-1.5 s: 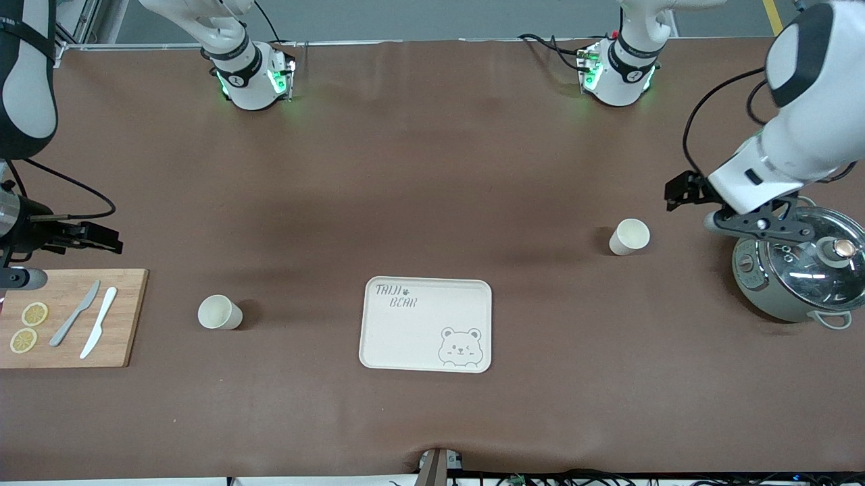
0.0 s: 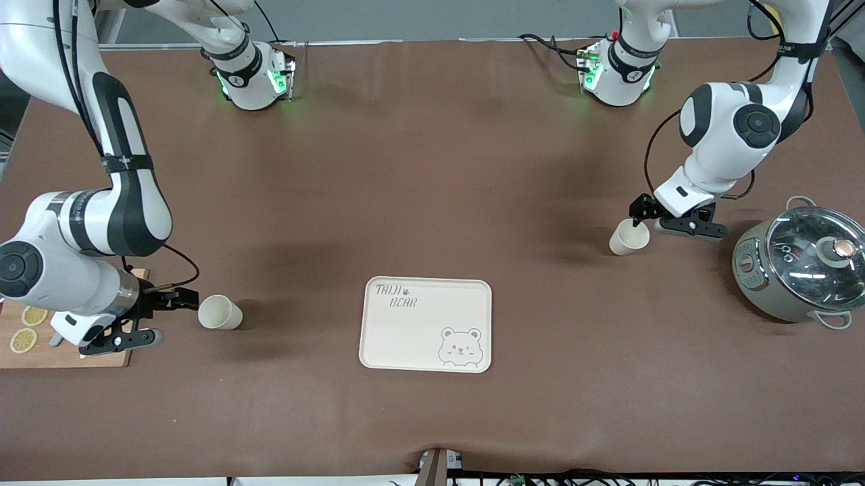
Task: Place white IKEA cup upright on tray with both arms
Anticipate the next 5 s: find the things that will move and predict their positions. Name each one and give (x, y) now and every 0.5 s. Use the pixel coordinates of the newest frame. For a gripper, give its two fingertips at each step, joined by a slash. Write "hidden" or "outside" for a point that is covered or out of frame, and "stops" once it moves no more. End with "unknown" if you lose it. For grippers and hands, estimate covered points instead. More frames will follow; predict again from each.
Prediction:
white cup: (220, 313) (220, 313) (220, 313) (220, 313) (220, 313) (220, 313) (220, 315) (220, 317) (221, 317) (230, 317) (252, 315)
white cup: (629, 238) (629, 238) (629, 238) (629, 238) (630, 239) (625, 246) (595, 260) (546, 277) (501, 297) (481, 303) (471, 305)
robot's left gripper: (636, 224)/(674, 231) (636, 234)/(673, 240) (633, 239)/(668, 245) (631, 244)/(660, 249) (640, 247)/(643, 247) (637, 252)/(639, 253) (612, 263)/(614, 263) (553, 280)/(555, 280) (505, 299)/(507, 298) (491, 303)/(493, 303) (479, 307)/(481, 307)
robot's right gripper: (154, 314)/(195, 306) (159, 315)/(199, 307) (167, 318)/(206, 309) (170, 324)/(208, 313) (176, 328)/(213, 317) (180, 330)/(217, 318) (195, 328)/(213, 322) (207, 326)/(209, 325) (207, 326)/(209, 325) (216, 324)/(218, 324) (222, 325)/(223, 324)

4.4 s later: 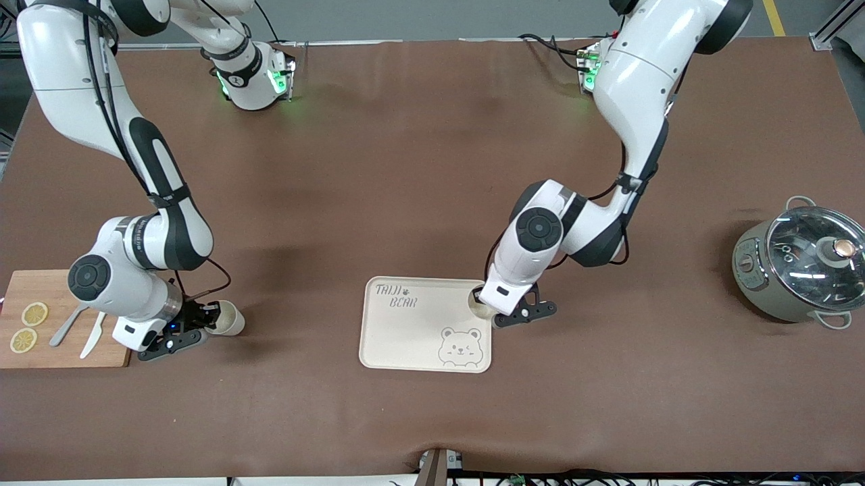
white cup: (224, 317) (246, 316) (269, 314) (316, 304) (355, 299) (375, 306) (391, 307) (399, 309) stops
white cup: (484, 302) (473, 304) (464, 306) stops
robot's left gripper: (493, 303)/(495, 302) (482, 307)/(484, 306) (474, 309)/(478, 308) (463, 313)/(492, 305) (471, 305)/(507, 294) (495, 298)/(535, 286) (570, 314)/(614, 302) (628, 318)/(674, 308) (677, 301)/(728, 297) (699, 264)/(754, 264) (716, 218)/(775, 218)
robot's right gripper: (211, 326)/(213, 325) (220, 324)/(221, 323) (256, 317)/(257, 317) (303, 304)/(305, 304) (345, 298)/(347, 298) (364, 306)/(366, 307) (381, 306)/(382, 306) (388, 308)/(390, 309) (390, 308)/(391, 308) (381, 307)/(397, 312) (368, 305)/(402, 315)

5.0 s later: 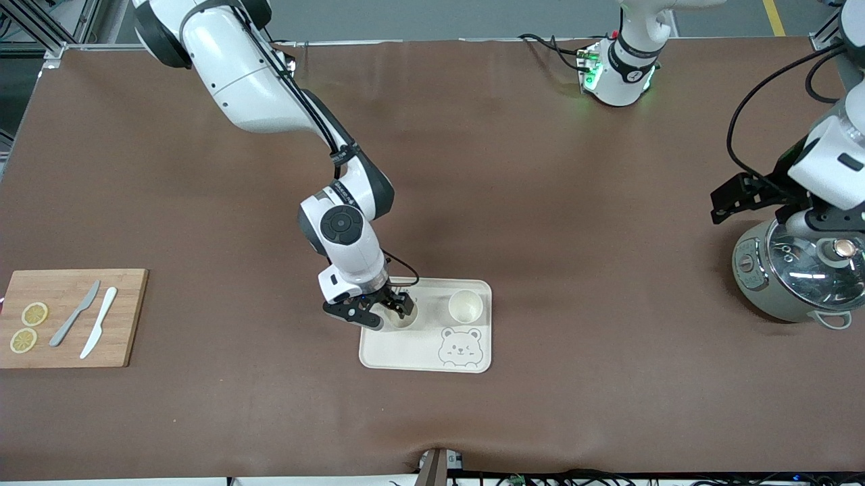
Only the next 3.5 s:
robot's left gripper: (716, 219)/(775, 219) (718, 201)/(778, 202) (732, 202)/(792, 202) (729, 210)/(789, 210) (742, 212)/(802, 211) (738, 205)/(798, 204) (740, 197)/(800, 196) (733, 181)/(794, 183)
robot's right gripper: (368, 304)/(402, 315) (359, 299)/(395, 311) (319, 250)/(362, 263) (209, 219)/(258, 229) (103, 218)/(155, 222) (59, 225)/(111, 229) (54, 240)/(104, 243) (59, 240)/(109, 243)

